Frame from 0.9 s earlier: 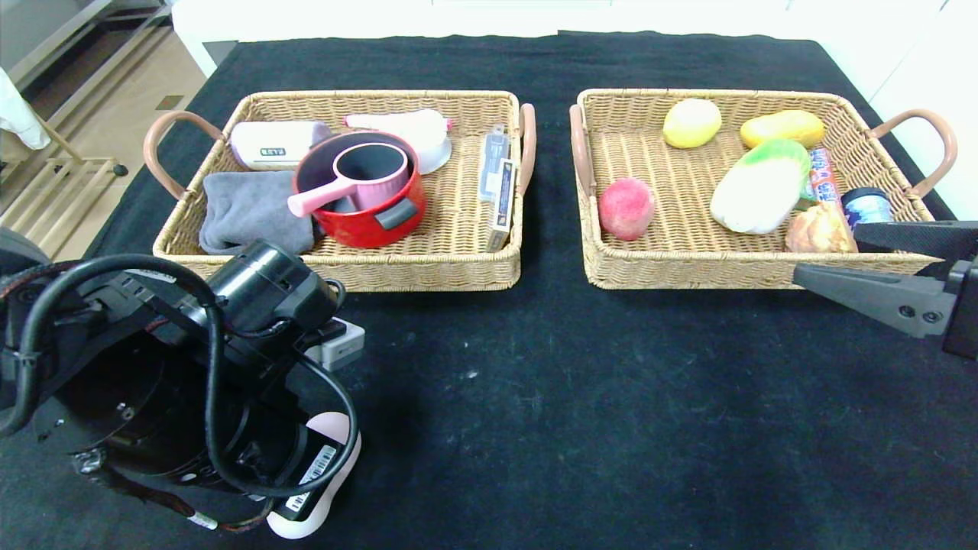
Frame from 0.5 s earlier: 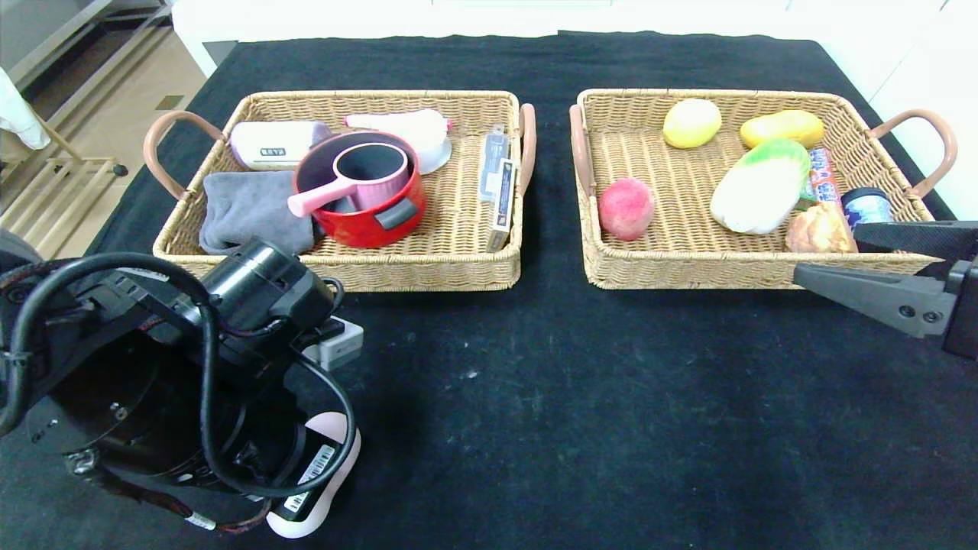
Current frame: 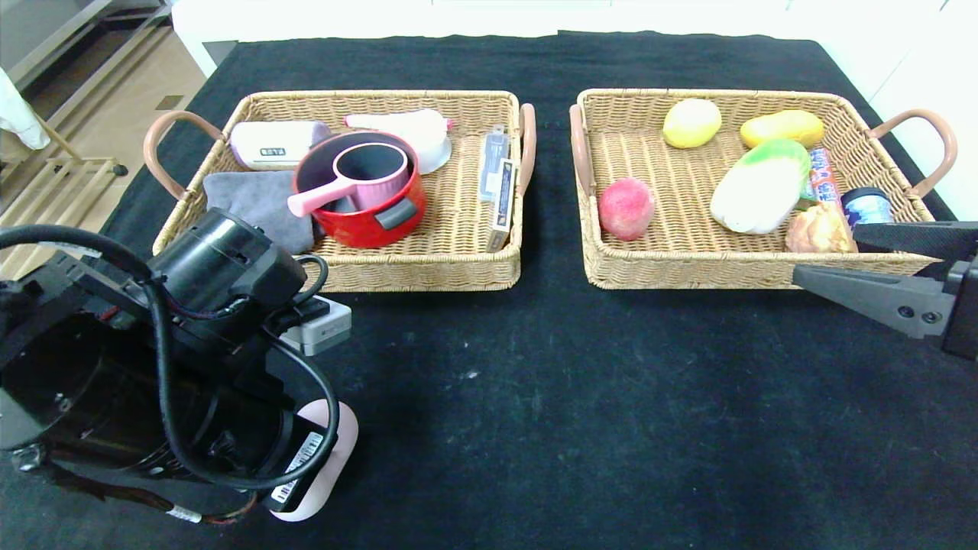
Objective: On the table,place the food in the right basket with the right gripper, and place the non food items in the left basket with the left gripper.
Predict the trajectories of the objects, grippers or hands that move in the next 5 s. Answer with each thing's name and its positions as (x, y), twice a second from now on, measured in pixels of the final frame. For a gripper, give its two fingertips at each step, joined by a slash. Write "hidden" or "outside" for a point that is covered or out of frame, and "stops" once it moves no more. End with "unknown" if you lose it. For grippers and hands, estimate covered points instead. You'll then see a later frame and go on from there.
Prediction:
pale pink oblong item: (315, 460) (333, 411) (385, 363) (449, 302) (526, 231) (579, 188) (618, 172) (656, 157) (655, 161) (656, 177) (654, 202)
left gripper: (325, 466)/(286, 442) (349, 411)/(306, 393) (401, 361)/(358, 345) (468, 299)/(423, 286) (544, 227)/(499, 216) (600, 187)/(554, 178) (641, 177)/(593, 166) (682, 168)/(632, 154) (680, 175)/(631, 159) (679, 190)/(631, 174) (685, 198)/(625, 178)
right gripper: (793, 273)/(853, 232) (792, 274)/(851, 232) (794, 274)/(853, 232) (795, 274)/(854, 231) (795, 272)/(854, 231) (797, 270)/(857, 228) (804, 266)/(866, 223) (812, 261)/(874, 219) (822, 256)/(885, 214) (829, 255)/(892, 213) (831, 255)/(895, 212)

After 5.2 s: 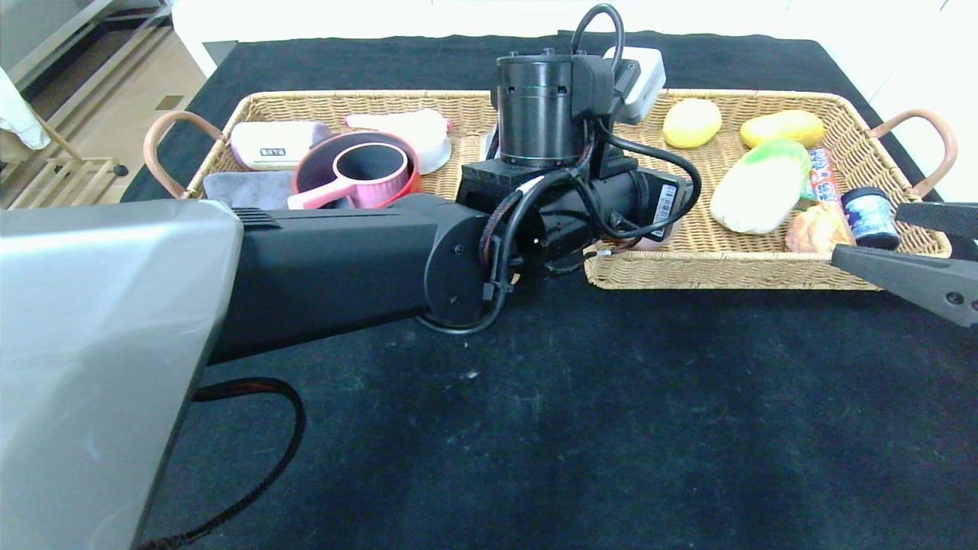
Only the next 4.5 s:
pale pink oblong item: (653, 214) (657, 235) stops
left gripper: (688, 200)/(620, 177) (698, 196)/(618, 167) (688, 181)/(611, 138) (609, 193)/(526, 147) (488, 249)/(390, 197) (286, 369)/(199, 330) (72, 498)/(0, 477) outside outside outside

